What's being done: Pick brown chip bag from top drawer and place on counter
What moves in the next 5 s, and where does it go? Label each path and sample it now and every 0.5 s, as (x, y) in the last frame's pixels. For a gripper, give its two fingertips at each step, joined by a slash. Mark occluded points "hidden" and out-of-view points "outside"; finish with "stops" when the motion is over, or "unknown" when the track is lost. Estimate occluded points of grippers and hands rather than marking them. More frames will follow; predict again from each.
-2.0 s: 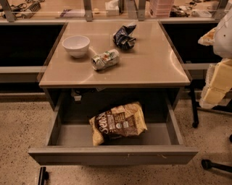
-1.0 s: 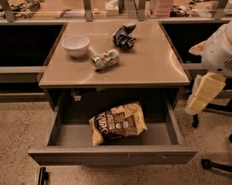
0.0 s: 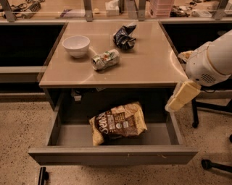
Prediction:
robot gripper: (168, 109)/(179, 56) (158, 116)/(173, 69) (143, 120)/(162, 80) (143, 120)/(161, 80) (143, 124)/(160, 84) (143, 128)/(159, 90) (141, 133)/(158, 94) (136, 129)/(152, 94) (132, 129)/(149, 97) (130, 131)/(147, 101) (128, 132)/(146, 105)

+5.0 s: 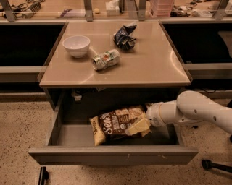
brown chip bag: (119, 124) (120, 125) (119, 126) (121, 124) (127, 121) (138, 112) (150, 104) (152, 100) (157, 92) (167, 70) (174, 51)
robot gripper: (128, 132)/(146, 105) (128, 131)/(141, 110) (128, 127)/(136, 116) (130, 124)/(135, 117) (134, 119)/(138, 113) (147, 111)/(152, 105) (161, 103)/(166, 96) (163, 100)/(168, 93) (169, 93)/(173, 86) (178, 71)/(183, 65) (186, 52)/(190, 46)

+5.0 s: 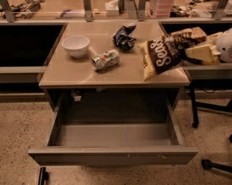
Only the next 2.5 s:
robot gripper: (186, 52)/(190, 46) (185, 51)/(189, 45) (185, 49)/(188, 44) (184, 48)/(188, 43) (185, 48)/(188, 43) (178, 53)/(191, 38)

